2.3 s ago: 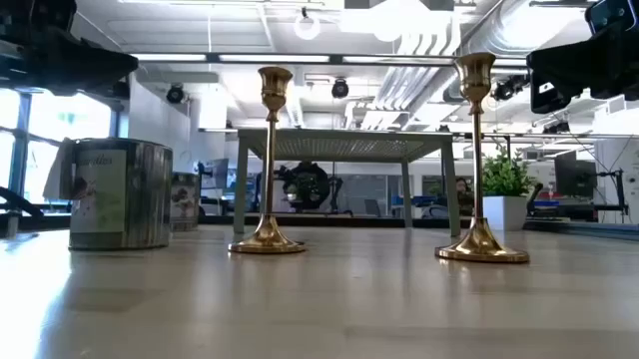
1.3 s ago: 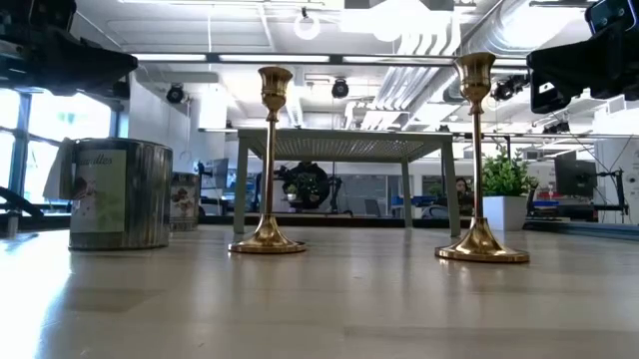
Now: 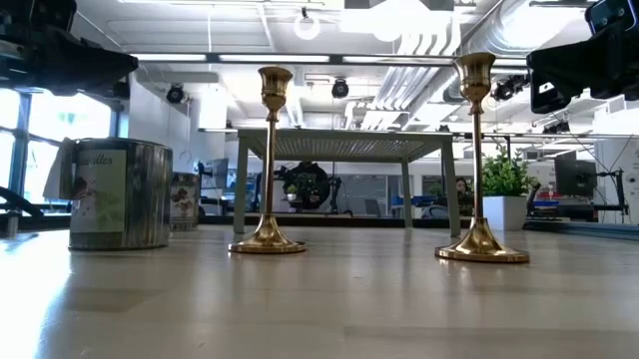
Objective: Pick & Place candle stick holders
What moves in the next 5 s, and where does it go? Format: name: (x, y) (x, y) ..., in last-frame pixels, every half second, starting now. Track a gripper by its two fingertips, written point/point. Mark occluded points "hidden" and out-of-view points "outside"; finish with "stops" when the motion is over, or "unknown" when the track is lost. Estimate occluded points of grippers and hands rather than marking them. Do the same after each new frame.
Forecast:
robot's left gripper: (134, 72)/(134, 72) (134, 72)/(133, 72) (134, 72)/(134, 72) (134, 72)/(134, 72) (142, 70)/(142, 70) (139, 72)/(139, 72) (148, 76)/(141, 69) (164, 83)/(146, 58) (168, 87)/(158, 65) (167, 95)/(157, 76) (167, 95)/(155, 74)
robot's right gripper: (530, 59)/(529, 60) (530, 59)/(529, 59) (530, 59)/(529, 59) (530, 58)/(529, 58) (536, 47)/(536, 47) (535, 20)/(521, 35) outside/(513, 32) outside/(513, 20) outside/(524, 8) outside outside

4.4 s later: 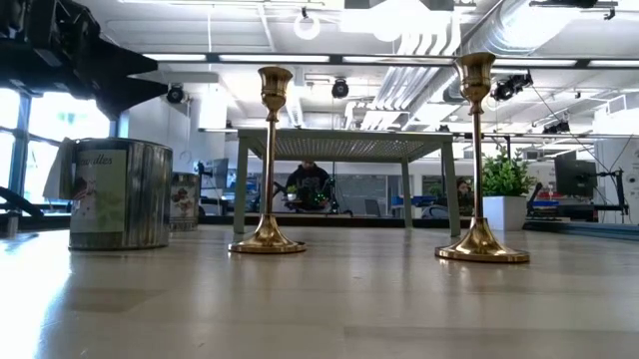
robot's left gripper: (167, 95)/(157, 76) (167, 95)/(155, 74) (167, 95)/(155, 74) (165, 92)/(148, 69) (164, 91)/(146, 68) (164, 91)/(146, 68) (163, 90)/(143, 66) (162, 89)/(140, 65) stops

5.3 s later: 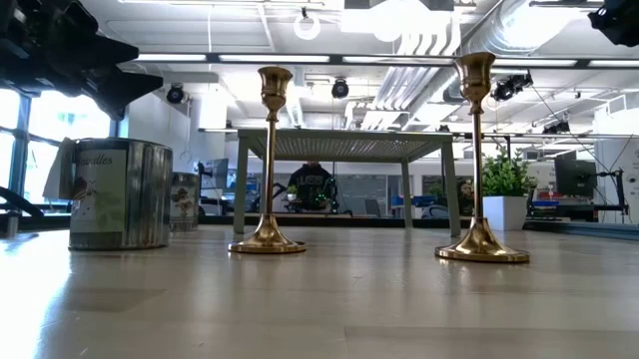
brass candlestick holder: hidden hidden (579, 72) (504, 77) (432, 55) (399, 36) (391, 35) (388, 40) (402, 49) (407, 82) (403, 131)
robot's left gripper: (161, 89)/(138, 64) (161, 83)/(139, 54) outside outside outside outside (398, 21)/outside (413, 25)/(418, 9) (412, 25)/(412, 24) (406, 37)/(406, 37) (385, 39)/(385, 39)
robot's right gripper: outside outside (601, 7)/(609, 16) (517, 45)/(524, 49) outside/(454, 4) outside outside outside outside outside outside

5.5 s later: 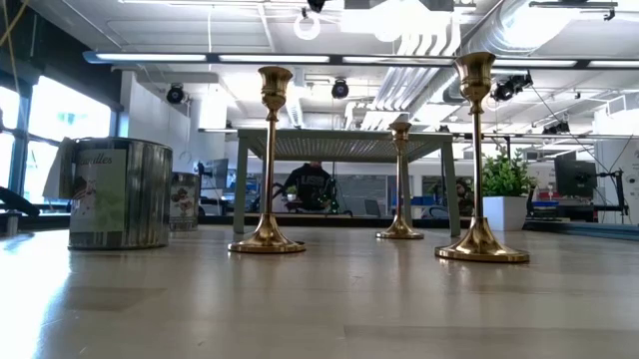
brass candlestick holder: (270, 161) (270, 161) (270, 161) (270, 161) (270, 161) (270, 161) (270, 161) (271, 161) (278, 160) (296, 107) (317, 40)
robot's left gripper: outside outside (365, 10)/outside (290, 61)/(263, 26) (294, 68)/(272, 46) (287, 102)/(262, 82) (288, 125)/(262, 111) (289, 127)/(271, 121) (286, 126)/(278, 123) (292, 61)/(286, 56) outside

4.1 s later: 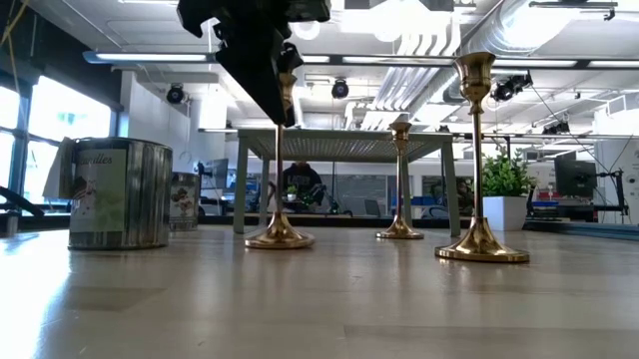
brass candlestick holder: (280, 160) (300, 93) (321, 27) (296, 34) (278, 66) (276, 100) (277, 100) (280, 101) (284, 101) stops
robot's left gripper: (287, 126)/(280, 124) (296, 30)/(292, 24) outside outside (275, 53)/(278, 49) (274, 94)/(277, 91) (274, 94)/(277, 91) (280, 95)/(284, 90) (278, 97)/(286, 87) (281, 95)/(289, 85) (284, 86)/(293, 76)

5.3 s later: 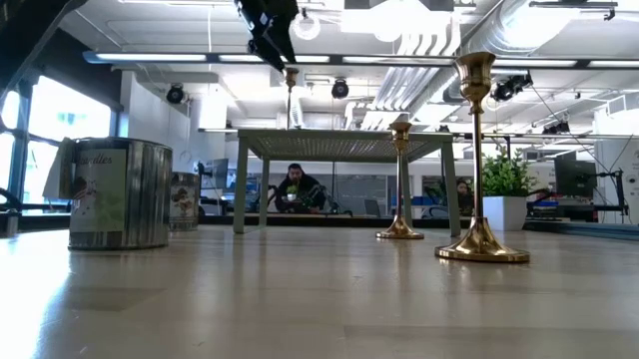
robot's left gripper: (283, 72)/(291, 63) (271, 46)/(281, 36) (275, 46)/(282, 30) (286, 35)/(288, 18) (283, 34)/(285, 12) (279, 41)/(284, 17) (256, 55)/(255, 29) (196, 16)/outside (112, 35)/outside (135, 74)/(79, 20) (131, 140)/(67, 102)

